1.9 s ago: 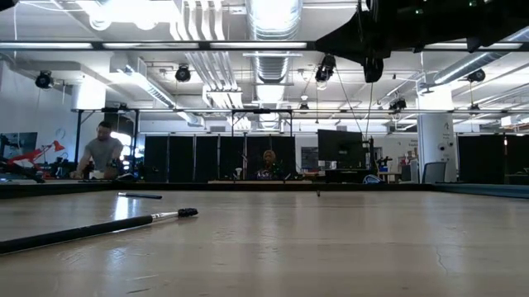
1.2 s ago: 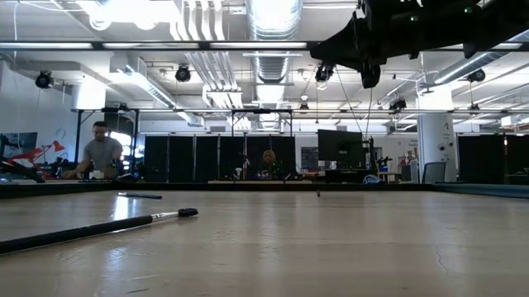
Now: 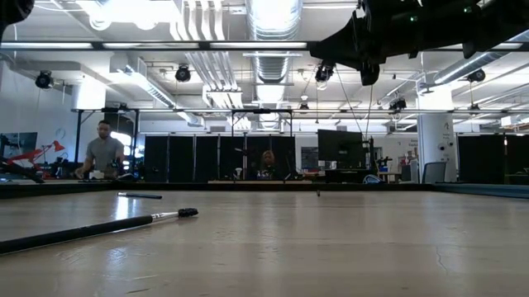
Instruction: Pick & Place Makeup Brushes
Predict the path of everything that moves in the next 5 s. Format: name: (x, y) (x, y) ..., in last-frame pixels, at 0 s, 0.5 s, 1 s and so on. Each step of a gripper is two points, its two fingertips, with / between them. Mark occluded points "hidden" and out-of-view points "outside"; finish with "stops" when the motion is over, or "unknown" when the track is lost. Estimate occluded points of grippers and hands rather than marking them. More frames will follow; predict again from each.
robot's left gripper: outside outside outside outside outside outside outside outside (156, 57)/(156, 56) (229, 75)/(229, 75) (224, 99)/(224, 99)
robot's right gripper: (311, 52)/(311, 52) (311, 52)/(311, 52) (311, 52)/(311, 52) (311, 51)/(311, 51) (311, 51)/(311, 52) (311, 52)/(311, 52) (311, 51)/(311, 52) (311, 51)/(311, 51) (320, 89)/(320, 89) (328, 143)/(328, 143) (319, 179)/(326, 181)

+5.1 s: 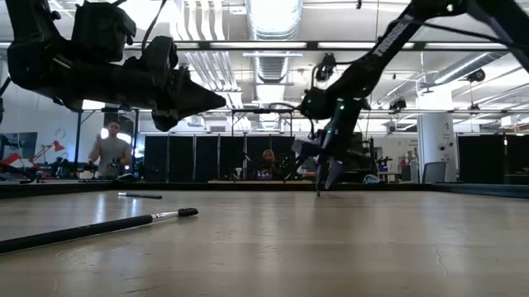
thin black makeup brush: (318, 194) (324, 191) (327, 174) (306, 111) (296, 45) (293, 34) (284, 37) (244, 54) hidden hidden hidden
robot's left gripper: (224, 101)/(224, 101) (223, 105)/(223, 105) (223, 104)/(223, 104) (246, 64)/(247, 54) (278, 28)/(280, 15) (295, 12)/outside (299, 8)/(299, 7) (250, 21)/(251, 20) outside outside outside
robot's right gripper: (317, 184)/(326, 185) (318, 193)/(320, 193) (311, 165)/(311, 165) (294, 72)/(294, 72) (293, 6)/(293, 6) outside outside outside/(314, 3) (323, 35)/(323, 35) (323, 38)/(323, 38) (322, 40)/(322, 40)

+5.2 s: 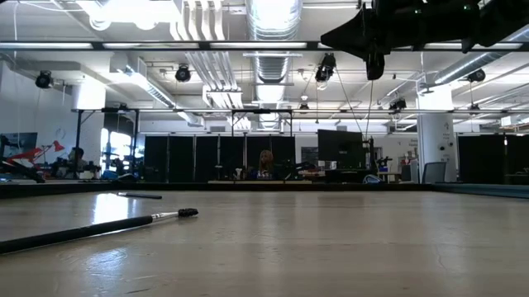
black spoolie brush: (96, 229) (96, 229) (96, 229) (96, 229) (96, 229) (96, 229) (96, 229) (96, 229) (96, 229) (96, 229) (84, 222)
robot's left gripper: outside outside outside outside outside outside (113, 70)/(113, 69) (166, 116)/(173, 109) (176, 159)/(192, 159) (176, 197)/(192, 197) (171, 213)/(173, 213)
robot's right gripper: (322, 39)/(322, 39) (322, 39)/(322, 39) (322, 39)/(322, 39) (322, 39)/(322, 39) (322, 38)/(322, 38) (322, 39)/(322, 39) (330, 78)/(330, 78) (350, 114)/(350, 114) (358, 114)/(358, 115) stops

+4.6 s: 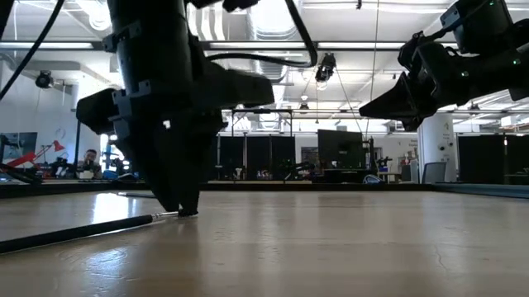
black spoolie brush: (96, 229) (84, 222) hidden hidden hidden hidden hidden hidden hidden hidden hidden
robot's left gripper: (173, 204)/(187, 205) (173, 211)/(173, 211) (192, 52)/(192, 52) outside outside outside outside outside outside outside (118, 46)/(124, 38)
robot's right gripper: (359, 112)/(359, 112) (359, 111)/(359, 111) (359, 111)/(359, 111) (358, 107)/(358, 107) (350, 93)/(350, 93) (346, 81)/(346, 81) (345, 76)/(345, 76) (343, 70)/(343, 70) (343, 70)/(343, 70) (343, 70)/(343, 70) (348, 89)/(348, 89)

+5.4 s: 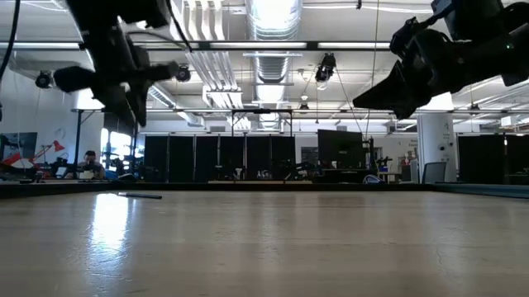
black makeup brush with silver ferrule: (138, 196) (138, 196) (138, 196) (138, 196) (145, 196) (162, 195) (179, 195) (191, 194) (194, 194) (194, 194) (194, 188)
robot's left gripper: (134, 121)/(142, 121) (117, 163)/(126, 162) (112, 180)/(121, 178) (106, 190)/(115, 189) (115, 191)/(124, 189) (130, 190)/(139, 187) (158, 183)/(166, 181) (167, 193)/(174, 192) (181, 175)/(188, 173) (177, 194)/(184, 193) (179, 191)/(179, 191)
robot's right gripper: (353, 103)/(353, 103) (360, 114)/(360, 114) (359, 113)/(359, 113) (359, 112)/(359, 112) (359, 110)/(359, 110) (359, 108)/(359, 108) (358, 107)/(358, 107) (359, 106)/(359, 106) (358, 104)/(358, 104) stops

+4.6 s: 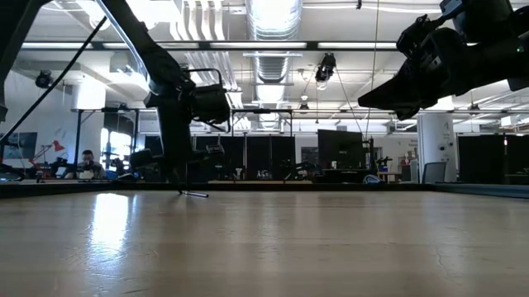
black makeup brush with silver ferrule: (194, 194) (194, 187) (252, 128) (288, 52) (296, 41) (303, 30) (309, 21) hidden hidden hidden hidden
robot's left gripper: (177, 193)/(183, 193) (183, 187)/(183, 187) (258, 105)/(258, 105) (293, 19)/(293, 19) (297, 2)/(297, 2) (293, 10)/(295, 5) outside outside outside outside outside
robot's right gripper: (358, 102)/(358, 102) (358, 102)/(358, 102) (355, 92)/(355, 92) (319, 61)/(318, 75) (279, 47)/(280, 59) (299, 41)/(299, 42) (296, 27)/(296, 27) (299, 28)/(298, 33) (310, 50)/(309, 52) (310, 56)/(310, 56) (310, 57)/(310, 57)

